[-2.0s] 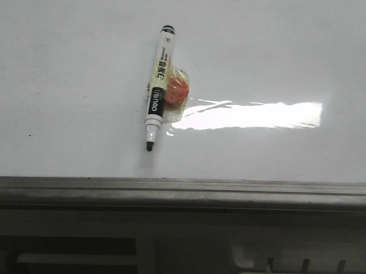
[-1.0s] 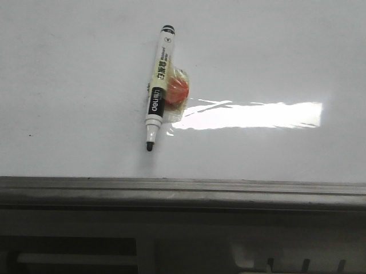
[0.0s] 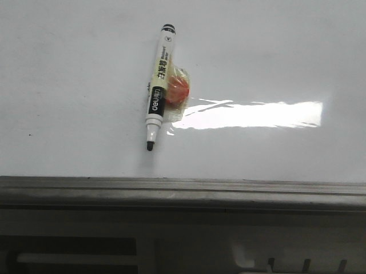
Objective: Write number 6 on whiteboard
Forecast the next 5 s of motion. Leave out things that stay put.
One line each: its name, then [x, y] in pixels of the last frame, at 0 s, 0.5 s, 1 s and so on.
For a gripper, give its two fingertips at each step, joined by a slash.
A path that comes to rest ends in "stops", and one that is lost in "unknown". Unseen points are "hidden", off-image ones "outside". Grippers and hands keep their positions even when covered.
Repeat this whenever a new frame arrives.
whiteboard marker with taped red magnet: [160, 87] [160, 87] [160, 87] [161, 86] [163, 71] [167, 80] [171, 81] [175, 77] [177, 77] [218, 37] [297, 2]
left gripper: outside [43, 95]/[1, 106] [138, 101]/[102, 90] [167, 117]/[160, 45] [157, 122]/[141, 50] [132, 149]/[123, 94] [123, 155]/[116, 107] [124, 148]/[116, 101] [122, 143]/[117, 98] [134, 135]/[127, 66] outside
right gripper: outside outside outside outside outside [342, 68]/[363, 68] [277, 77]/[299, 72] [168, 91]/[192, 78] [127, 101]/[146, 86] [189, 50]/[203, 39] [295, 9]/[303, 0]

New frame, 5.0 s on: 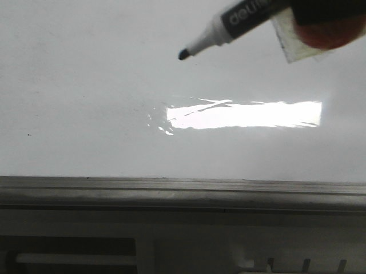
whiteboard marker with taped red magnet: [297, 2] hidden [360, 56] [342, 43] [324, 30] [306, 17] [297, 39] [293, 76] [293, 75] [291, 50] [289, 25]
right gripper: [295, 9]/[303, 0] outside outside outside outside [289, 23]/[293, 11] [280, 48]/[284, 36] [275, 88]/[279, 75] [277, 89]/[280, 75] [277, 64]/[279, 50] [277, 39]/[278, 24]

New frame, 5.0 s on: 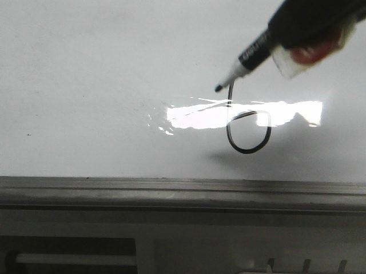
whiteboard marker with taped red magnet: [289, 25] [244, 65] [200, 106] [204, 100] [208, 95] [192, 77] [137, 81] [156, 80] [156, 80] [158, 82] [159, 84]
left gripper: outside outside [180, 268]/[166, 188] [193, 247]/[168, 170] [207, 226]/[171, 152] [206, 164]/[176, 111] [156, 119]/[150, 60] [174, 117]/[180, 57] [174, 117]/[181, 57] outside outside
right gripper: [277, 39]/[278, 24] [229, 96]/[231, 69] [180, 154]/[183, 114] outside outside outside outside outside outside outside outside

